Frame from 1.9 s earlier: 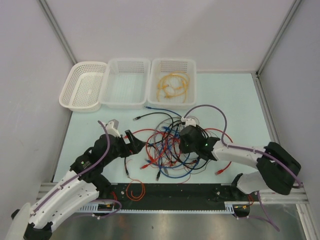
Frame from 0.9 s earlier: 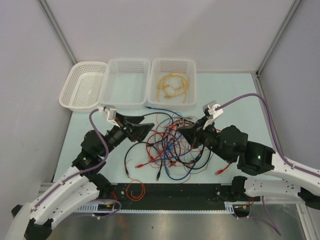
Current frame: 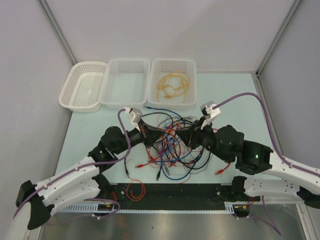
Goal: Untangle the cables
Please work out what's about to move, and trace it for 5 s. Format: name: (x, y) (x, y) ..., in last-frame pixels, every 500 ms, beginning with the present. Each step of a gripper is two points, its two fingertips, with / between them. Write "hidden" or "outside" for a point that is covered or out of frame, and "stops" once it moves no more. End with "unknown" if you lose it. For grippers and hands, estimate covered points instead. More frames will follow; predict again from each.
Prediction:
thin orange wire: (169, 132) (151, 127) (151, 115) (151, 106) (148, 103) (146, 101) (148, 99) (152, 98) (154, 99) (153, 78) (104, 69)
robot's left gripper: (166, 131)/(166, 131) (142, 106)/(142, 106) (139, 83)/(139, 83) (142, 85)/(142, 85) (136, 77)/(136, 77) (136, 76)/(136, 76) (139, 73)/(139, 73) (144, 72)/(144, 72) (145, 76)/(145, 76) (129, 63)/(129, 63) (72, 11)/(72, 11)
robot's right gripper: (176, 131)/(178, 129) (181, 130)/(190, 126) (168, 128)/(176, 123) (153, 125)/(162, 121) (152, 134)/(160, 129) (158, 129)/(160, 128) (161, 134)/(172, 128) (155, 128)/(166, 123) (160, 120)/(160, 120) (190, 116)/(190, 116) (197, 141)/(197, 141)

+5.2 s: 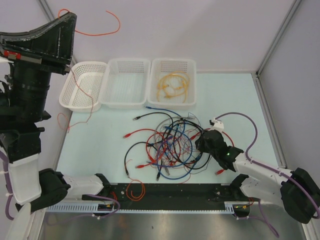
thin orange wire: (81, 67) (133, 69) (135, 85) (132, 110) (133, 118) (133, 118) (133, 121) (133, 122) (133, 122) (133, 122) (129, 111)
robot's left gripper: (76, 11)/(76, 11) (110, 20)/(110, 20) (123, 26)/(125, 26) (121, 13)/(121, 13) (131, 94)/(143, 90) (128, 110)/(139, 103) (127, 117)/(137, 108) (125, 113)/(134, 106) (125, 135)/(133, 127) (131, 130)/(133, 128) (128, 117)/(128, 117)
robot's right gripper: (195, 142)/(199, 142) (182, 125)/(195, 124) (193, 125)/(205, 123) (194, 119)/(207, 119) (194, 120)/(207, 120) (194, 122)/(207, 122) (194, 123)/(206, 124) (193, 126)/(205, 126) (194, 127)/(205, 128) stops

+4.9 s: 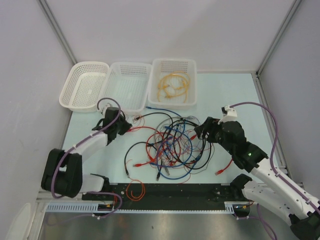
thin orange wire: (132, 122) (122, 81) (116, 57) (113, 41) (126, 79) (128, 90) stops
short red network cable: (149, 143) (149, 143) (149, 143) (149, 143) (149, 143) (149, 143) (149, 143) (149, 143) (149, 143) (142, 146) (152, 129)
robot's left gripper: (131, 125)/(131, 125) (113, 68)/(113, 68) (110, 26)/(110, 26) (110, 16)/(110, 16) (118, 51)/(130, 41) (134, 98)/(144, 95) (139, 136)/(152, 134) (141, 149)/(152, 147) (146, 162)/(156, 162) (153, 162)/(153, 162) (155, 129)/(155, 129)
robot's right gripper: (196, 128)/(207, 129) (197, 127)/(208, 128) (198, 126)/(209, 127) (198, 126)/(210, 127) (197, 127)/(209, 128) (196, 127)/(208, 129) (203, 131)/(215, 135) (204, 134)/(215, 138) (201, 135)/(212, 139) stops

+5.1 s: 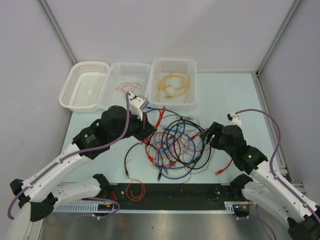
short red network cable: (154, 125) (145, 91) (137, 90) (125, 72) (135, 78) (143, 84) (143, 84) (143, 84) (143, 84) (143, 84) (142, 80)
robot's left gripper: (156, 129)/(156, 129) (157, 108)/(157, 108) (147, 100)/(147, 100) (137, 72)/(137, 72) (137, 70)/(147, 67) (137, 85)/(152, 83) (138, 101)/(153, 98) (160, 82)/(171, 77) (156, 86)/(166, 80) (159, 87)/(165, 84) (162, 82)/(162, 82)
robot's right gripper: (201, 135)/(212, 138) (201, 132)/(211, 135) (203, 133)/(213, 136) (203, 133)/(214, 135) (203, 130)/(214, 133) (205, 129)/(216, 132) (207, 131)/(217, 135) (207, 129)/(217, 133) stops

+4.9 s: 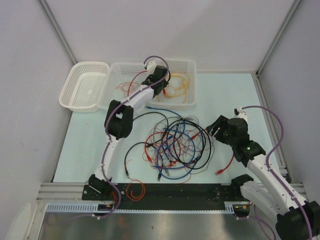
short red network cable: (145, 83) (133, 70) (118, 76) (114, 75) (113, 68) (114, 66) (124, 81) (126, 87) (128, 91) stops
robot's left gripper: (162, 83)/(162, 83) (158, 69)/(158, 69) (130, 76)/(130, 76) (131, 82)/(131, 82) (128, 60)/(128, 60) (132, 61)/(132, 61) (142, 77)/(142, 77) (131, 87)/(135, 85) (123, 80)/(135, 74) (157, 117)/(170, 119) (150, 141)/(162, 142)
robot's right gripper: (207, 128)/(217, 133) (208, 126)/(217, 131) (208, 126)/(217, 131) (207, 128)/(216, 133) (207, 128)/(215, 133) (206, 129)/(215, 134) (206, 129)/(215, 133) (207, 129)/(216, 133) (207, 129)/(216, 134) (208, 129)/(217, 134) (213, 133)/(222, 140)

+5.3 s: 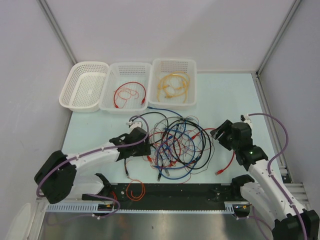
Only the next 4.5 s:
short red network cable: (163, 146) (167, 146) (161, 134) (159, 124) (160, 120) (161, 121) (165, 126) (171, 125) (176, 125) (192, 116)
robot's left gripper: (138, 152)/(150, 151) (152, 149)/(152, 149) (149, 137)/(149, 137) (151, 116)/(151, 116) (153, 114)/(153, 114) (155, 116)/(155, 116) (156, 120)/(156, 120) (162, 117)/(162, 117) (165, 118)/(165, 118) (149, 110)/(164, 115)
robot's right gripper: (212, 132)/(220, 138) (211, 133)/(219, 140) (201, 132)/(209, 136) (184, 129)/(191, 128) (174, 121)/(183, 118) (173, 112)/(178, 111) (184, 104)/(190, 102) (184, 120)/(196, 114) (184, 109)/(184, 109) (199, 104)/(199, 104)

